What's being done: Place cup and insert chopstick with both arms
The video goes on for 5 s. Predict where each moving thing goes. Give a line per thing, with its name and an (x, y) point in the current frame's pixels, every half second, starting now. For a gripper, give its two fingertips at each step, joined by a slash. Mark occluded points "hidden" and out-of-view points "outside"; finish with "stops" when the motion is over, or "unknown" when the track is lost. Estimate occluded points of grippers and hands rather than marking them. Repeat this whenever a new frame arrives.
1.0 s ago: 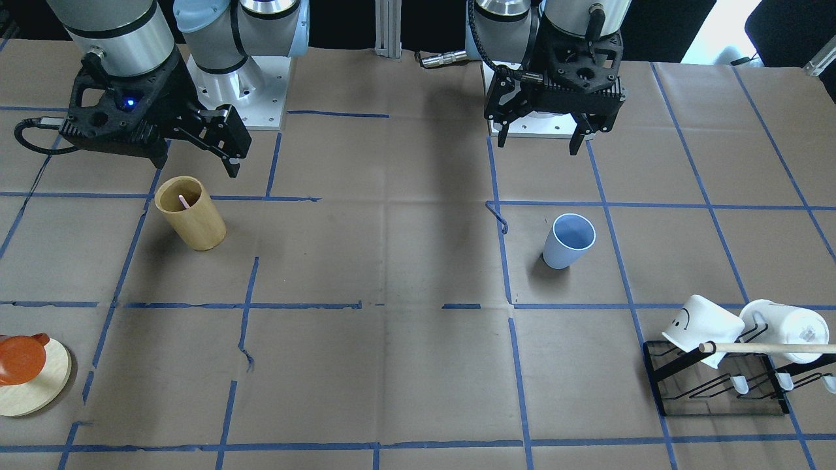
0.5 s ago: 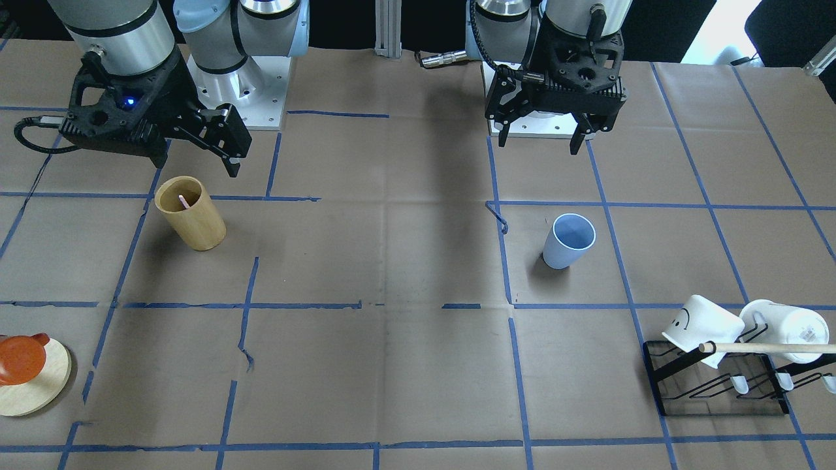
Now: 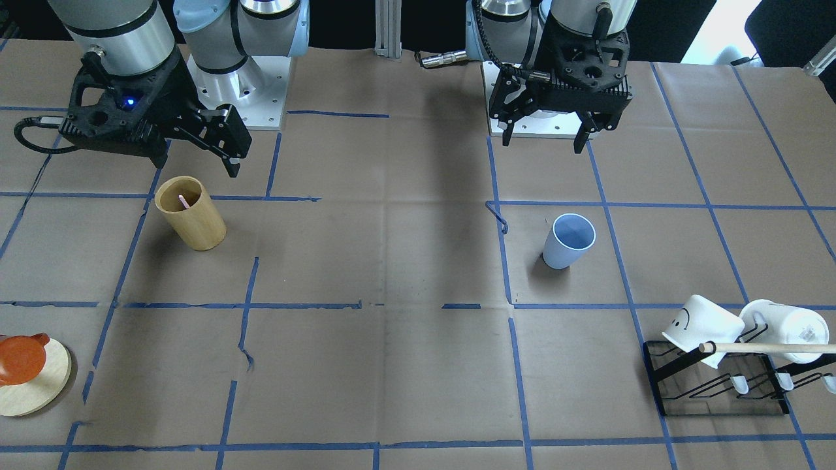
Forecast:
light blue cup: (568, 242) (568, 242) (568, 242) (567, 244) (565, 246) (563, 249) (502, 262) (433, 276) (388, 287) stops
pink chopstick: (193, 217) (193, 217) (193, 217) (193, 217) (193, 217) (193, 217) (195, 215) (194, 207) (168, 167) (175, 163) (205, 174)
robot's left gripper: (573, 150)/(508, 142) (584, 148)/(520, 142) (601, 189)/(546, 184) (581, 228)/(534, 226) (569, 239)/(534, 237) (551, 242)/(547, 242) (497, 249)/(495, 249) (405, 269)/(403, 270) (371, 279)/(369, 280) (392, 272)/(351, 278) (483, 220)/(424, 219)
robot's right gripper: (233, 171)/(166, 162) (201, 178)/(132, 170) (179, 192)/(114, 187) (199, 199)/(139, 197) (210, 196)/(153, 197) (204, 199)/(172, 199) (185, 201)/(179, 201) (160, 191)/(156, 191) (130, 147)/(124, 147) (127, 138)/(122, 138) (159, 152)/(154, 152)

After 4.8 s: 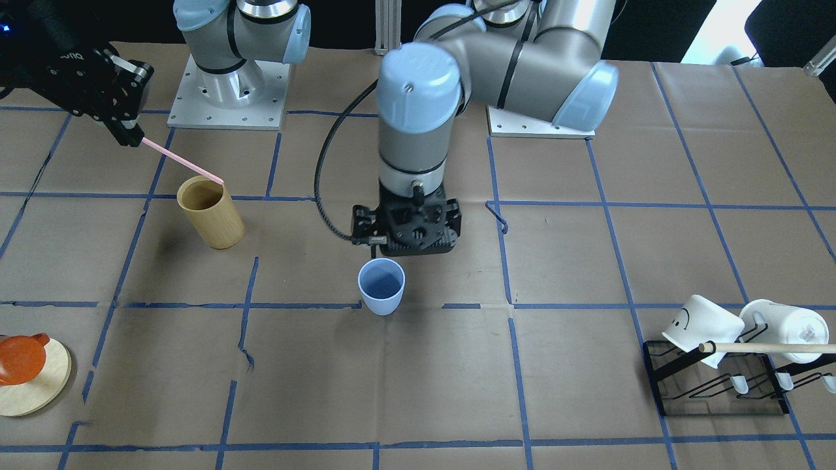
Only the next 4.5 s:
pink chopstick: (180, 161) (246, 196) (308, 228) (352, 252) (371, 281) (371, 283) (370, 288) (370, 292) stops
robot's left gripper: (438, 245)/(382, 249) (545, 179)/(483, 170) (593, 159)/(528, 150) (602, 155)/(537, 147) stops
robot's right gripper: (143, 143)/(137, 143) (199, 179)/(194, 178) (290, 220)/(284, 219) (338, 248)/(333, 247) (357, 279)/(352, 279) (357, 278)/(352, 277) (366, 284)/(360, 283) (386, 289)/(335, 282) (286, 240)/(213, 234) (203, 172)/(131, 167)

